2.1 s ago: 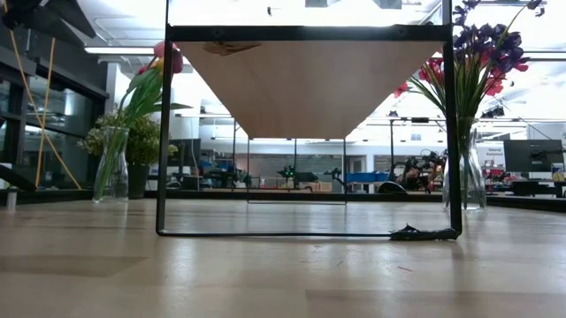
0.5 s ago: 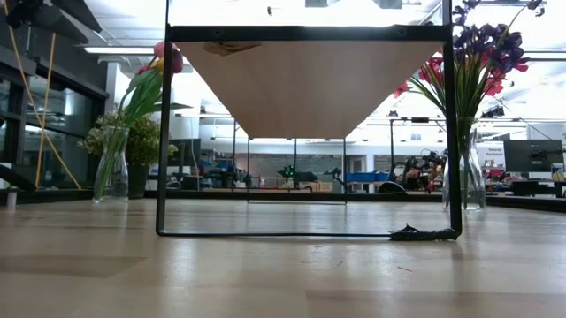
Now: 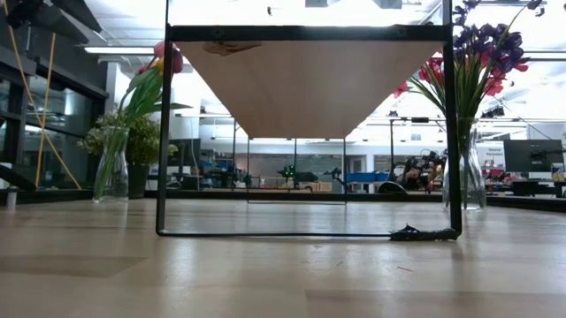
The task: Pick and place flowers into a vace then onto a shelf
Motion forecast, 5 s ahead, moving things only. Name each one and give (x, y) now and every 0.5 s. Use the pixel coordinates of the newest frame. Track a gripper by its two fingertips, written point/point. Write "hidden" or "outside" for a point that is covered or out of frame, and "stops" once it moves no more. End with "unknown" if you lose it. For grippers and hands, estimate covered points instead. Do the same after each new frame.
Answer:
robot's right gripper: (556, 2)/(556, 2) (540, 23)/(540, 24) (535, 16)/(533, 18) (543, 14)/(542, 15) (564, 18)/(562, 22) outside/(561, 62) outside/(564, 100) outside/(555, 96) (560, 81)/(546, 93) (552, 69)/(537, 84) (527, 55)/(518, 73)

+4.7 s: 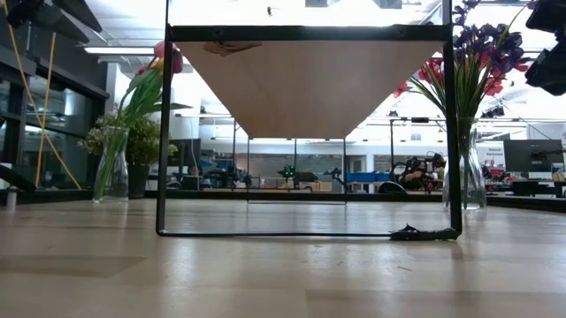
robot's right gripper: (543, 67)/(530, 83) (521, 68)/(516, 85) (504, 80)/(507, 98) (490, 91)/(498, 109) (484, 107)/(497, 125) (492, 113)/(505, 130) (503, 110)/(518, 126) (498, 121)/(516, 135) (487, 109)/(503, 125) (475, 123)/(494, 135) (461, 128)/(481, 137)

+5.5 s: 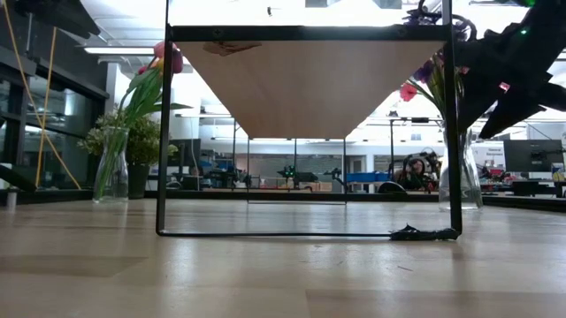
glass vase with purple and pink flowers: (456, 107) (456, 112) (455, 117) stops
robot's right gripper: (460, 131)/(480, 139) (470, 156)/(493, 160) (470, 161)/(494, 166) (441, 144)/(462, 153) (428, 143)/(450, 150) (421, 141)/(442, 146) (421, 140)/(436, 144) (419, 137)/(426, 139) (419, 135)/(419, 136) (416, 134)/(416, 134) (409, 130)/(409, 130)

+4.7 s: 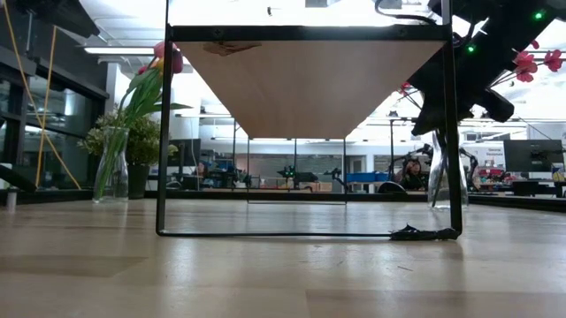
robot's right gripper: (415, 134)/(415, 134) (409, 131)/(409, 131) (411, 126)/(411, 126) (430, 142)/(430, 142) (436, 144)/(441, 148) (489, 147)/(515, 164) (531, 152)/(557, 168) (551, 149)/outside (492, 133)/(517, 161) (435, 155)/(470, 171) (456, 123)/(487, 142)

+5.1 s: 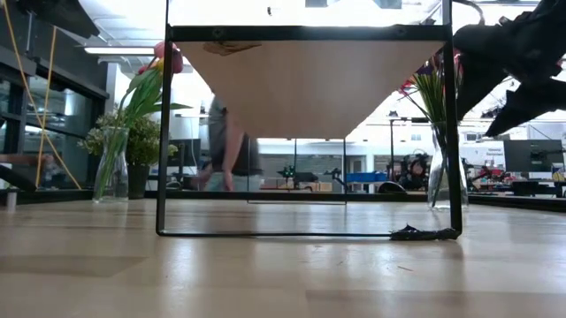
glass vase with purple and pink flowers: (453, 121) (454, 121) (455, 121) (455, 121) (454, 121) (453, 121) (452, 120) (451, 120) (450, 120) (447, 118) (443, 114)
robot's right gripper: (456, 121)/(486, 138) (447, 124)/(478, 135) (442, 133)/(474, 139) (423, 151)/(456, 152) (418, 149)/(451, 148) (418, 150)/(450, 148) (417, 149)/(447, 146) (415, 149)/(444, 146) (418, 152)/(447, 148) (418, 168)/(440, 163) (419, 163)/(434, 160)

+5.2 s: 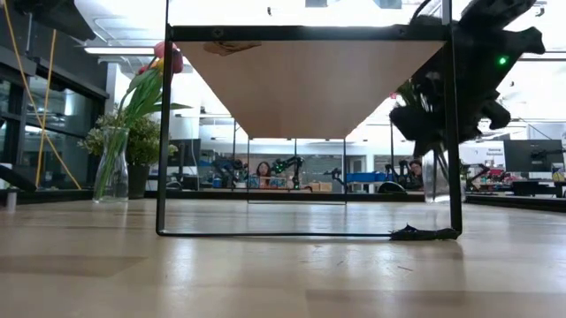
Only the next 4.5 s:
glass vase with purple and pink flowers: (441, 112) (435, 61) (409, 20) (384, 0) (344, 1) (324, 8) (321, 27) (318, 43) stops
robot's right gripper: (417, 157)/(432, 154) (417, 99)/(431, 102) (394, 36)/(405, 44) (362, 6)/(371, 15) outside/(332, 3) (303, 25)/(314, 34) (299, 53)/(309, 60) (293, 69)/(303, 74) (291, 73)/(302, 78) (290, 74)/(300, 80)

